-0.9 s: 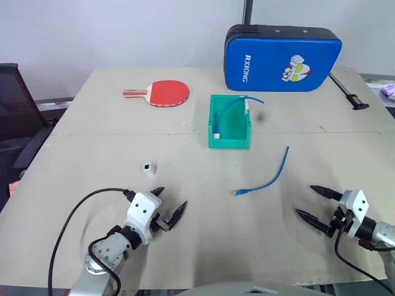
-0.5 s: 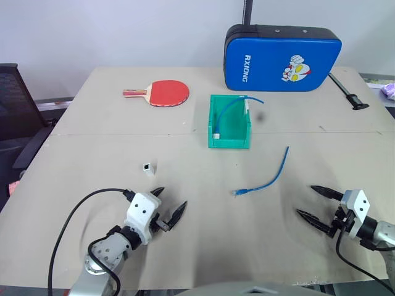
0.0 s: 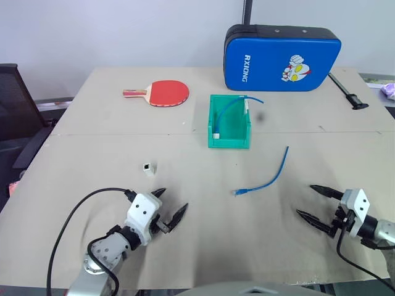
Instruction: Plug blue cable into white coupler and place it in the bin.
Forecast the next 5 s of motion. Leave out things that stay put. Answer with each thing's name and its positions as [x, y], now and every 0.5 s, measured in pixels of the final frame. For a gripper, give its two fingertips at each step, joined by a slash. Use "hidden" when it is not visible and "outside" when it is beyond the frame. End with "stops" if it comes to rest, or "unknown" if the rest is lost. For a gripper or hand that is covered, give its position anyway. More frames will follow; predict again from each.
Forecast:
blue network cable: [270, 181] [270, 181] [272, 181] [249, 160] [250, 163] [250, 163] [256, 145] [261, 138] [264, 140] [274, 138] [291, 129]
left gripper: [167, 188]/[188, 203] [183, 186]/[194, 216] [184, 185]/[192, 220] [181, 181]/[189, 215] [190, 159]/[201, 183] [206, 165]/[211, 177] [226, 158]/[228, 163] [238, 157]/[240, 159] [241, 160]/[242, 162] [234, 156]/[240, 164] [179, 139]/[198, 148]
right gripper: [309, 186]/[296, 210] [253, 175]/[251, 204] [241, 188]/[242, 193] [220, 164]/[220, 169] [242, 150]/[237, 177] [268, 168]/[256, 192] [269, 179]/[257, 198] [253, 161]/[247, 174] [247, 146]/[244, 153] [254, 145]/[252, 148] [267, 139]/[265, 143]

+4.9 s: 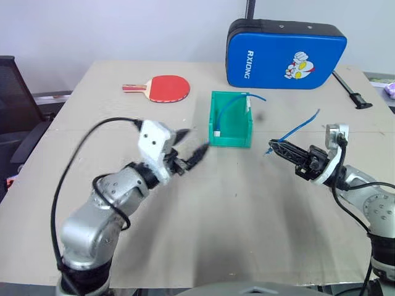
blue network cable: [294, 131] [279, 122] [269, 108] [259, 94] [251, 83] [244, 86] [240, 85] [247, 77] [256, 68] [244, 89] [236, 102]
white coupler: hidden [154, 163] hidden hidden hidden hidden hidden [217, 115] [224, 109] [227, 119] [227, 125]
left gripper: [191, 129]/[209, 142] [131, 175]/[156, 171] [157, 155]/[175, 155] [182, 136]/[195, 139] [203, 120]/[210, 126] [205, 125]/[212, 130] [204, 124]/[212, 129] [198, 117]/[217, 125] [186, 122]/[212, 132] [184, 146]/[208, 157] [175, 163]/[199, 175]
right gripper: [271, 140]/[268, 143] [253, 137]/[250, 141] [236, 128]/[233, 133] [219, 119]/[216, 124] [206, 112]/[202, 117] [205, 118]/[202, 123] [205, 116]/[201, 121] [213, 105]/[209, 110] [237, 99]/[232, 106] [266, 124]/[256, 137] [290, 158]/[276, 175]

